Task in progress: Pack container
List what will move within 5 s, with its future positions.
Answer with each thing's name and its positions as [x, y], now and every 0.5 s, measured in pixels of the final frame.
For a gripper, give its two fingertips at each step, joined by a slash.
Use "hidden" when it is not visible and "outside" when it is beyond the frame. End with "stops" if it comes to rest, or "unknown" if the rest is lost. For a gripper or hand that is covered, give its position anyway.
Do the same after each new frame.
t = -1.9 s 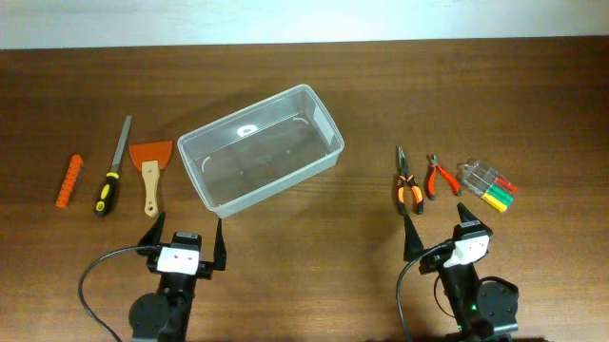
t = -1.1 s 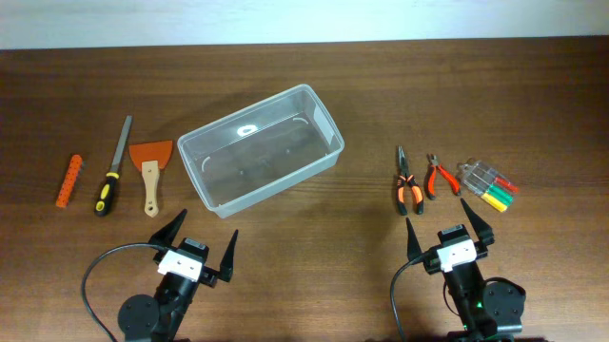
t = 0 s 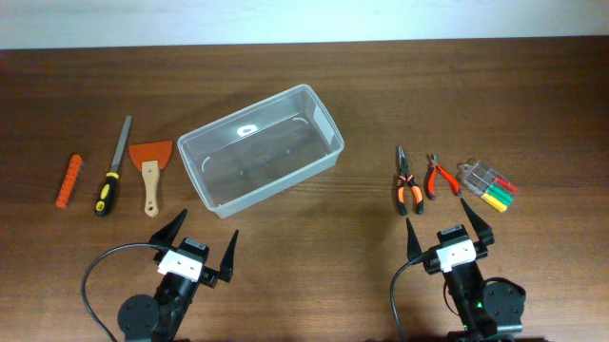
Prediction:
robot's left gripper: [186, 211]/[235, 231] [186, 211]/[235, 231] [186, 211]/[235, 231] [186, 211]/[235, 231] [187, 211]/[236, 231] [188, 211]/[237, 232] [186, 214]/[234, 233] [159, 173]/[211, 185] [164, 146]/[205, 154] [206, 180]/[206, 180] [192, 172]/[192, 172]
robot's right gripper: [410, 219]/[459, 201] [410, 219]/[459, 201] [410, 219]/[459, 201] [410, 219]/[459, 201] [409, 219]/[458, 201] [402, 222]/[449, 203] [398, 230]/[439, 221] [414, 190]/[462, 181] [400, 166]/[420, 166] [348, 156]/[348, 155] [338, 145]/[338, 145]

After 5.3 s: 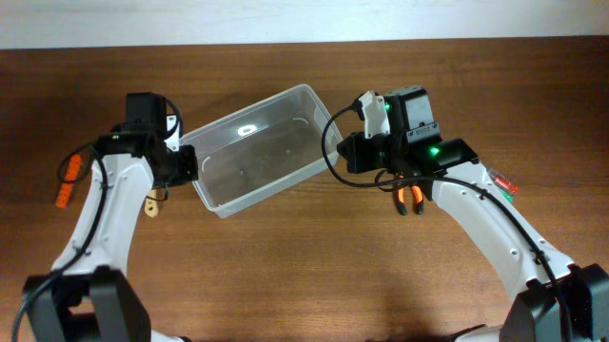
clear plastic container: [261, 149] [261, 149] [261, 149] [264, 150] [272, 152] [281, 155] [281, 155] [281, 155] [281, 155] [279, 149] [279, 148]
robot's left gripper: [183, 173]/[183, 173] [172, 169]/[172, 169] [174, 165]/[174, 165] [185, 154]/[185, 154] [186, 140]/[186, 140] [190, 139]/[190, 139] [194, 150]/[195, 150] [243, 208]/[244, 208] [236, 216]/[237, 216] [209, 199]/[210, 199] [166, 135]/[217, 138]
robot's right gripper: [339, 148]/[339, 148] [354, 145]/[354, 145] [345, 127]/[345, 126] [332, 135]/[332, 135] [334, 162]/[334, 162] [327, 163]/[327, 163] [371, 112]/[371, 112] [394, 121]/[395, 121] [399, 125]/[399, 125] [400, 128]/[400, 128] [460, 136]/[460, 136]

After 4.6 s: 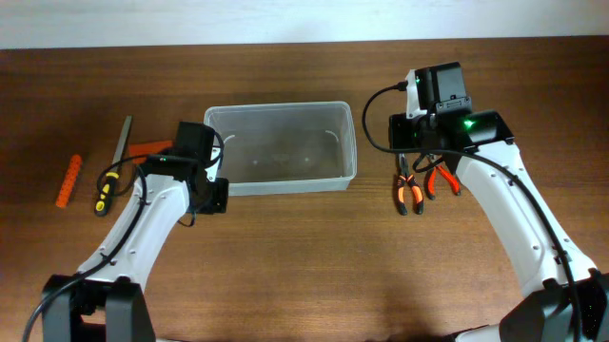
orange scraper with wooden handle: [150, 175] [150, 175] [150, 175] [150, 175] [150, 175] [149, 176] [142, 145] [195, 122] [270, 127] [267, 152] [265, 155]
robot's left gripper: [206, 202]/[212, 202] [152, 128]/[207, 131] [117, 168]/[162, 155] [138, 195]/[176, 183] [135, 184]/[171, 176] [146, 178]/[158, 175] [137, 160]/[150, 158] [209, 83]/[221, 91] [264, 121]/[266, 133] [265, 138]/[270, 161] [226, 99]/[247, 142]
robot's right gripper: [400, 131]/[400, 131] [481, 136]/[484, 137] [477, 127]/[521, 145] stops

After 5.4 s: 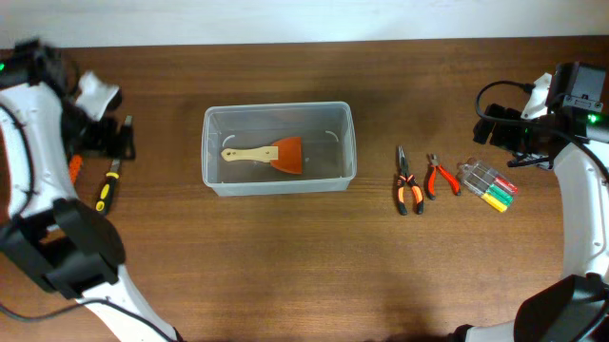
metal file with black and yellow handle: [113, 167] [113, 167] [113, 167] [111, 166] [118, 149] [149, 116] [243, 54] hidden [276, 137] stops
robot's left gripper: [95, 155]/[137, 158] [95, 193]/[125, 188] [96, 191]/[127, 187] [109, 183]/[121, 182] [115, 185]/[121, 184] [133, 118]/[140, 119] [249, 91]/[252, 99] [257, 122]/[257, 129] [253, 105]/[260, 145] [99, 91]/[150, 113] [41, 172]/[76, 171]

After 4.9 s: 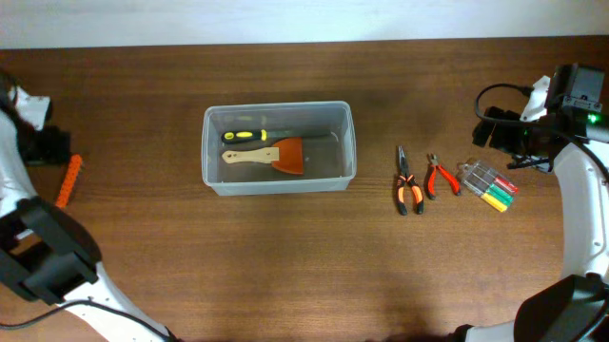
orange bit holder strip: [69, 181] [69, 181] [69, 181] [86, 147] [207, 75] [302, 130] [308, 141] [306, 146] stops
robot's left gripper: [31, 163]/[73, 162] [60, 176]/[90, 179] [74, 184]/[85, 185] [94, 144]/[98, 145] [232, 67]/[234, 71] [302, 124]/[302, 129] [313, 115]/[313, 138] [281, 42]/[309, 84] [87, 100]/[148, 97] outside/[55, 109] outside/[49, 111]
robot's right gripper: [475, 132]/[519, 150] [475, 132]/[519, 150] [475, 132]/[519, 150] [474, 131]/[517, 149] [471, 130]/[514, 148] [471, 130]/[514, 148] [471, 130]/[514, 148] [472, 135]/[509, 151] [434, 161]/[472, 167] [403, 189]/[428, 188] [391, 198]/[415, 198]

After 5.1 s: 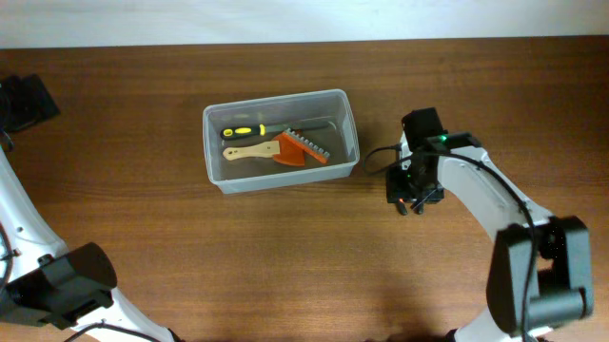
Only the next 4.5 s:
orange and black long-nose pliers: [408, 182] [408, 182] [411, 161] [362, 103] [291, 123] [291, 141] stops
robot's right gripper: [389, 196]/[412, 197] [394, 204]/[400, 205] [400, 176]/[400, 176] [328, 122]/[329, 122] [311, 138]/[311, 137] [309, 121]/[312, 113] [438, 115]/[459, 112] [423, 174]/[441, 177] [419, 187]/[432, 190] [422, 186]/[427, 187]

